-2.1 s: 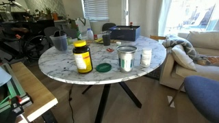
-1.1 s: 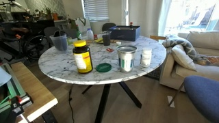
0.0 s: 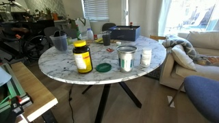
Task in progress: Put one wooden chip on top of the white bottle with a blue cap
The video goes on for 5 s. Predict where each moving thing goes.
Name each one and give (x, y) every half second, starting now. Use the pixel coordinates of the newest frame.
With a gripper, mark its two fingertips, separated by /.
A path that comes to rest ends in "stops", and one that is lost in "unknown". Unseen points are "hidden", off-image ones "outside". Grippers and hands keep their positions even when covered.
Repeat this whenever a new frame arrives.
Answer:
gripper: outside outside outside (77, 5)/(79, 7) (77, 3)/(78, 5) (81, 17)/(84, 15) (82, 33)/(85, 30) (80, 35)/(84, 31) (82, 38)/(86, 34) (82, 38)/(87, 35) (83, 39)/(88, 37)

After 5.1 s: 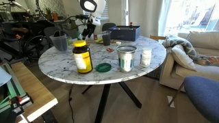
small wooden chip: (88, 43) (88, 43) (88, 43) (87, 40) (85, 36) (84, 33) (85, 28) (87, 19) (87, 19) (87, 21) (88, 23)
gripper: (83, 40)/(88, 38) (83, 41)/(88, 39) (86, 44)/(89, 42) (86, 46)/(87, 44) (86, 44)/(87, 43) (84, 33)/(85, 32) (86, 29)/(87, 28) (87, 18)/(88, 17) (88, 20)/(89, 18) (87, 22)/(88, 21) (88, 23)/(89, 22)

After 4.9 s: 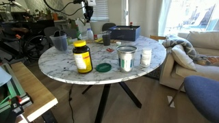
small wooden chip: (88, 22) (89, 25) (88, 25) (88, 25) (89, 26) stops
gripper: (88, 22)/(89, 21) (88, 25)/(90, 25) (88, 25)/(89, 24) (88, 25)/(90, 25) (89, 26)/(91, 26) (89, 27)/(90, 26) stops

